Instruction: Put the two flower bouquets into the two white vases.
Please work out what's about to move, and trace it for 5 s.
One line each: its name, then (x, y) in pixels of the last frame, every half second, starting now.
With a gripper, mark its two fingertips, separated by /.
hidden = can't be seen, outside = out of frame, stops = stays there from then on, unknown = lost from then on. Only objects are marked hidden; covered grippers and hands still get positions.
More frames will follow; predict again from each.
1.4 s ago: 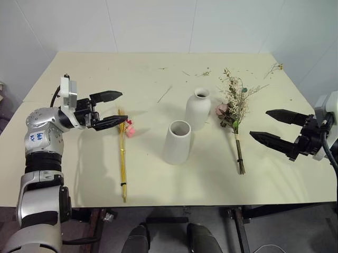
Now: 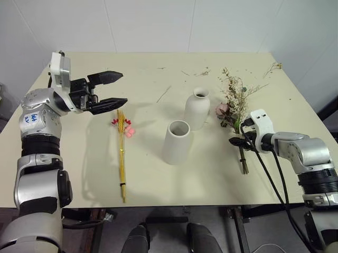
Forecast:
cream dried bouquet with pink rose and green leaves: (236, 111) (242, 78) (234, 19) (214, 7) (206, 14) (203, 26) (201, 38) (194, 52) (197, 53) (200, 54) (202, 54)
left gripper: (123, 75)/(128, 100) (123, 76)/(128, 100) (124, 79)/(128, 104) (121, 84)/(125, 109) (118, 85)/(123, 111) (119, 85)/(124, 110) (119, 85)/(125, 110) (120, 87)/(126, 111) (119, 100)/(129, 115) (119, 113)/(132, 120) (118, 129)/(133, 131)
right gripper: (234, 138)/(229, 140) (246, 108)/(242, 112) (232, 29)/(226, 32) (209, 17)/(204, 19) (200, 28)/(195, 30) (205, 37)/(193, 41) (211, 46)/(191, 53) (216, 62)/(192, 73) (223, 81)/(208, 98) (230, 100)/(223, 122) (234, 112)/(233, 137)

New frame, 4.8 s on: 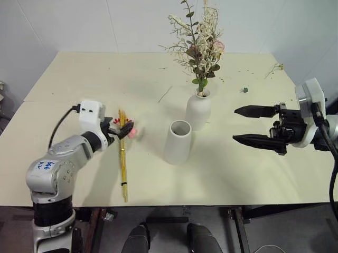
cream dried bouquet with pink rose and green leaves: (201, 54) (202, 54) (205, 55) (208, 55) stops
yellow wheat bouquet with red and pink flowers: (123, 148) (124, 148) (123, 146) (121, 145) (125, 124) (134, 73) (143, 26) (178, 30) (197, 44) (200, 68) (183, 83)
left gripper: (118, 120)/(134, 123) (116, 138)/(128, 139) (116, 141)/(125, 142) (117, 141)/(124, 143) (123, 125)/(128, 126) (132, 76)/(137, 76) (144, 13)/(148, 12) (179, 18)/(184, 18) (199, 55)/(204, 55) (198, 75)/(208, 81) (181, 85)/(194, 103)
right gripper: (234, 111)/(232, 137) (234, 111)/(233, 135) (235, 110)/(234, 135) (236, 110)/(234, 134) (239, 109)/(236, 133) (248, 105)/(243, 132) (257, 99)/(252, 129) (259, 101)/(252, 130) (260, 105)/(251, 133) (259, 106)/(251, 134) (262, 106)/(254, 135)

